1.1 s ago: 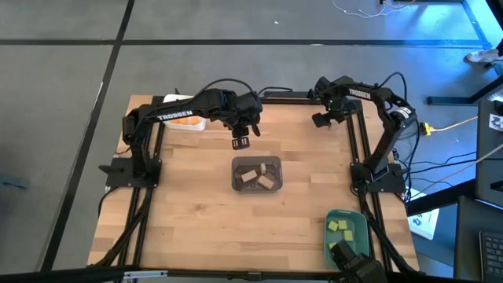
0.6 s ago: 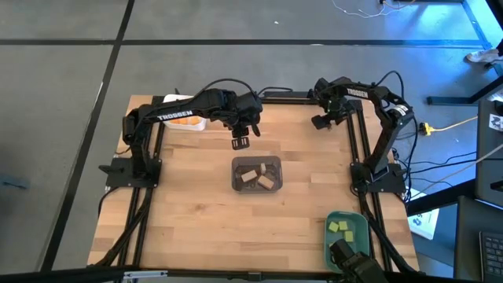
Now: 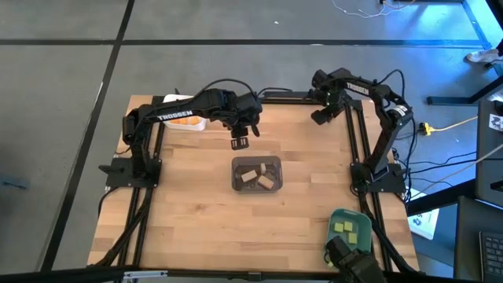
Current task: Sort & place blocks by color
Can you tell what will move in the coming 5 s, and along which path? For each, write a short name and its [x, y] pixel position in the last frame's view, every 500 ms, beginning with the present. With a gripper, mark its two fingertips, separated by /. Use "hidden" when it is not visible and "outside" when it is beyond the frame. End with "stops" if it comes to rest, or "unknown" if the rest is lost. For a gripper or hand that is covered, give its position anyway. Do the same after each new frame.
robot's left gripper: [245, 125]/[245, 131] [232, 125]/[233, 130] [218, 114]/[219, 119] [214, 111]/[216, 117] [214, 112]/[215, 117] [207, 113]/[209, 118] [200, 112]/[200, 113] [163, 105]/[163, 105] [145, 111]/[145, 111] [133, 116]/[133, 116] [140, 121]/[140, 121]
robot's right gripper: [328, 122]/[333, 119] [308, 126]/[309, 121] [282, 161]/[280, 155] [277, 169]/[275, 164] [278, 174]/[274, 164] [274, 160]/[272, 153] [276, 140]/[276, 140] [318, 112]/[318, 112] [373, 102]/[373, 102] [395, 112]/[395, 112] [390, 122]/[390, 122]

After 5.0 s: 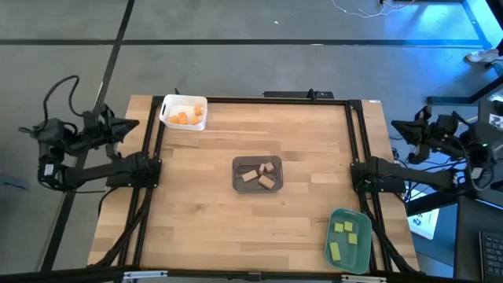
robot's left gripper: [140, 121]/[140, 121] [163, 126]/[163, 126] [183, 131]/[183, 131] [193, 134]/[193, 134] [199, 140]/[199, 140] stops
robot's right gripper: [390, 122]/[390, 122] [362, 128]/[362, 128] [334, 137]/[334, 137] [321, 144]/[321, 144] [319, 149]/[319, 149] stops

